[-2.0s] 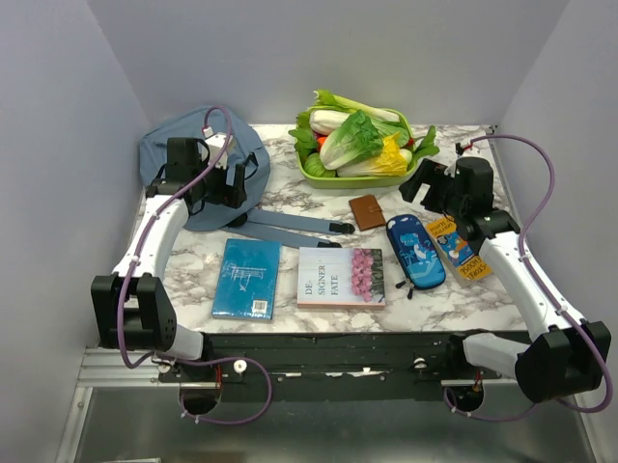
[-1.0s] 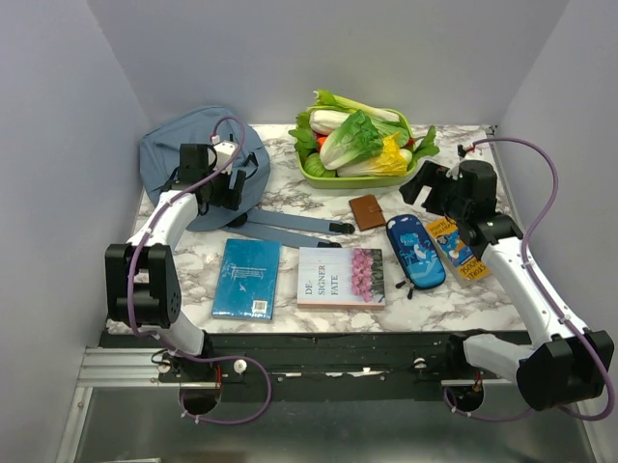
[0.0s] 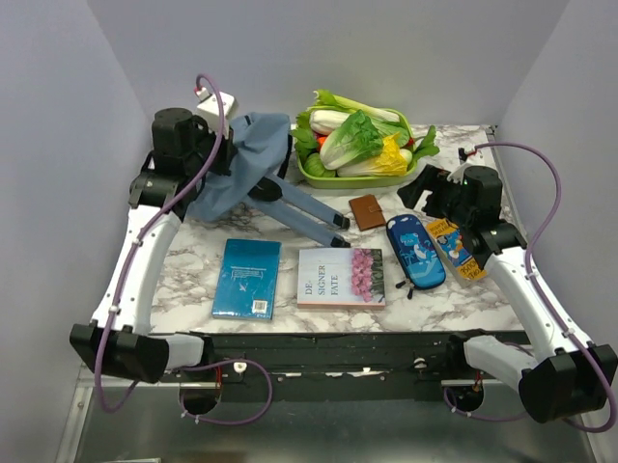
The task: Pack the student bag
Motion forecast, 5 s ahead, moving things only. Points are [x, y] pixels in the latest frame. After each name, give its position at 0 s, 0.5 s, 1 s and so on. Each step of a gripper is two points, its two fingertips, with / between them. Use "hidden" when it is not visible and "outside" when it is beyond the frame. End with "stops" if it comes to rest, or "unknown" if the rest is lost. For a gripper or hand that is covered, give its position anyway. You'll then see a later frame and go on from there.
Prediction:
blue fabric backpack: [235, 169] [268, 207] [267, 228] [264, 229] [264, 230] [261, 230] [261, 230] [261, 230] [256, 212] [263, 213] [284, 251]
white Designer Fate book with pink flowers: [341, 278] [341, 282] [341, 287] stops
robot's left gripper: [234, 148]/[234, 148] [282, 237]/[282, 237] [277, 214]/[298, 237] [248, 199]/[272, 214] [255, 210]/[262, 214] [254, 211]/[254, 211] [249, 205]/[264, 218] [257, 220]/[257, 220] [247, 191]/[247, 191] [246, 181]/[246, 181] [275, 234]/[275, 234]
robot's right gripper: [401, 190]/[427, 197] [396, 195]/[421, 201] [347, 198]/[373, 197] [309, 211]/[336, 206] [316, 223]/[322, 221] [331, 231]/[331, 231] [336, 225]/[346, 223] [326, 228]/[347, 223] [322, 230]/[346, 224] [335, 213]/[362, 207] [330, 214]/[354, 209]

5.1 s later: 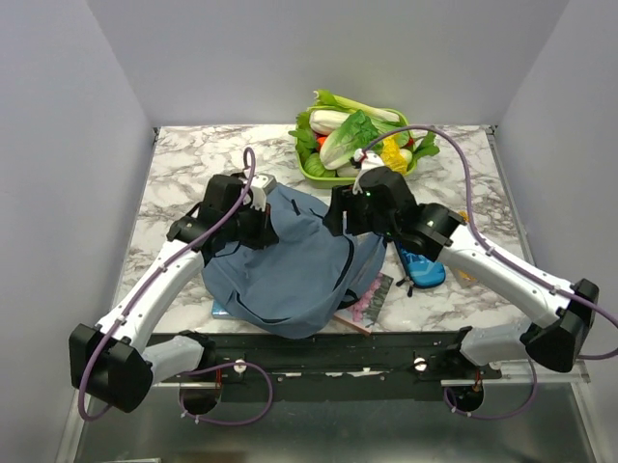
blue fabric backpack: [289, 260] [284, 269] [282, 273] [282, 274] [282, 274] [283, 273] [284, 272] [282, 273] [279, 273] stops
robot's left gripper: [278, 238]/[278, 238] [284, 211]/[298, 222] [294, 214]/[306, 226] [300, 213]/[313, 226] [306, 218]/[311, 222] [307, 223]/[307, 223] [302, 223]/[302, 223] [299, 228]/[299, 228] stops
robot's right gripper: [325, 220]/[346, 215] [341, 272]/[342, 272] [344, 276]/[344, 276] [344, 275]/[344, 275] [346, 275]/[346, 275] [343, 268]/[348, 267] [329, 245]/[355, 237] [322, 249]/[344, 237] [322, 242]/[345, 229] [313, 241]/[334, 226] [318, 241]/[318, 241]

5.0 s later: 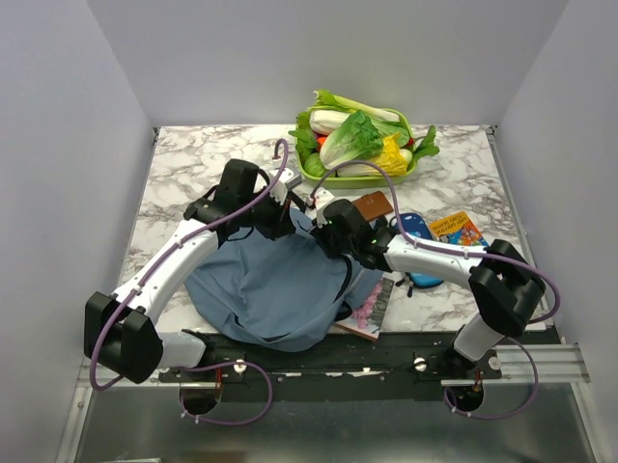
blue fabric backpack: [275, 275] [288, 270] [292, 263] [296, 257] [294, 256] [293, 256] [288, 256] [288, 258] [284, 256] [282, 254] [288, 248]
robot's left gripper: [295, 229]/[295, 229] [290, 239]/[290, 239] [272, 253]/[272, 253] [252, 250]/[252, 250] [250, 257]/[250, 257] [251, 252]/[253, 254] [246, 230]/[260, 239] [282, 224]/[293, 235] [281, 237]/[294, 253] [278, 231]/[278, 231] [279, 211]/[279, 211]
robot's right gripper: [318, 241]/[318, 241] [335, 235]/[335, 235] [344, 233]/[344, 233] [348, 230]/[348, 230] [326, 205]/[346, 201] [297, 230]/[317, 222] [316, 250]/[331, 244] [318, 254]/[333, 249] stops

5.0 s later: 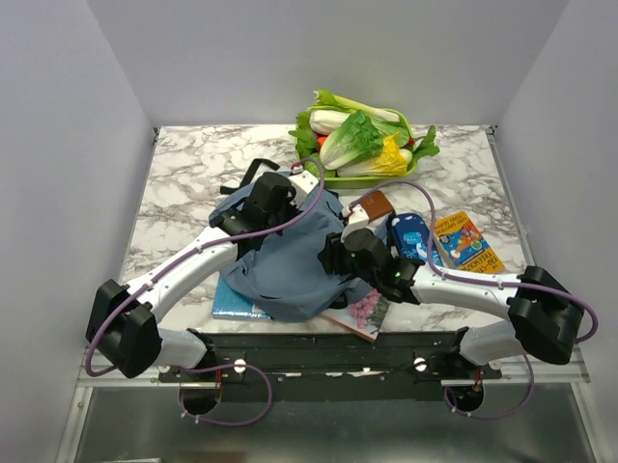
blue fabric backpack: [288, 248] [270, 243] [267, 247] [266, 255] stops
brown leather wallet: [372, 206] [372, 206] [372, 206] [372, 206] hidden hidden hidden hidden [324, 186] [298, 189] [273, 208]
robot's left gripper: [279, 211]/[279, 211] [247, 203]/[247, 203] [245, 206]/[245, 206] [247, 217]/[247, 217] stops
robot's right gripper: [319, 255]/[332, 251] [335, 231]/[357, 227] [357, 205]/[385, 208] [358, 209]/[387, 211] [357, 213]/[384, 211] [356, 215]/[377, 211] [362, 213]/[362, 213] [358, 212]/[358, 212] [342, 196]/[342, 196] [296, 195]/[296, 195] [282, 217]/[282, 217]

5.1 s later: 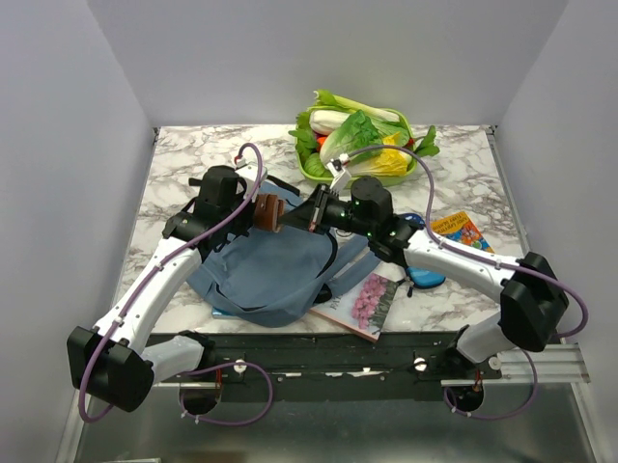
brown leather wallet: [267, 212] [266, 219] [271, 241] [269, 245] [268, 250] [271, 253] [272, 246] [273, 231] [270, 237] [267, 241] [262, 236]
robot's right gripper: [280, 220]/[280, 220] [280, 226]/[280, 226] [292, 252]/[292, 252] [284, 246]/[294, 253] [281, 243]/[292, 252] [280, 243]/[289, 251] [285, 249]/[285, 249] [285, 228]/[285, 228] [279, 234]/[279, 234] [281, 243]/[281, 243] [272, 229]/[272, 229]

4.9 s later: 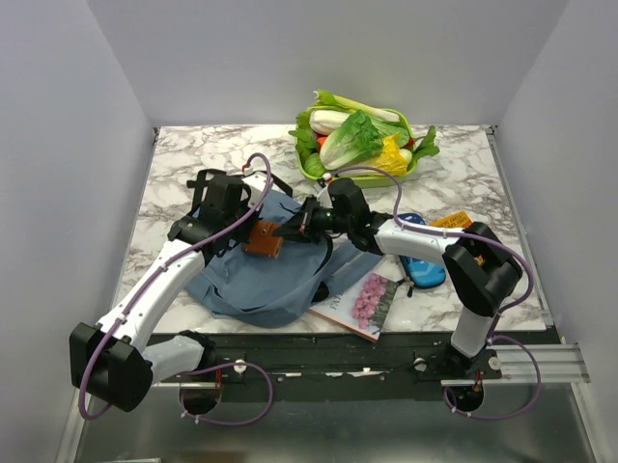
blue fabric backpack: [263, 258] [262, 258] [261, 257] [259, 258] [259, 256] [257, 255] [266, 252] [280, 247] [284, 254] [281, 258] [279, 258]
brown leather wallet: [264, 238] [258, 230] [254, 223] [251, 227] [251, 223] [247, 223] [258, 220] [272, 212] [274, 206] hidden [269, 216]
robot's left gripper: [249, 225]/[249, 225] [249, 225]/[249, 225] [249, 222]/[249, 222] [248, 226]/[248, 226] [254, 218]/[254, 218] [253, 221]/[253, 221] [273, 206]/[273, 206] [281, 210]/[281, 210] [289, 217]/[289, 217] [275, 216]/[275, 216] [265, 212]/[271, 219]
robot's right gripper: [275, 236]/[275, 236] [272, 226]/[272, 226] [264, 215]/[264, 215] [264, 225]/[264, 225] [268, 212]/[268, 212] [251, 220]/[251, 220] [274, 204]/[274, 204] [279, 211]/[279, 211] [272, 210]/[274, 213] [285, 212]/[299, 221] [292, 231]/[307, 232]

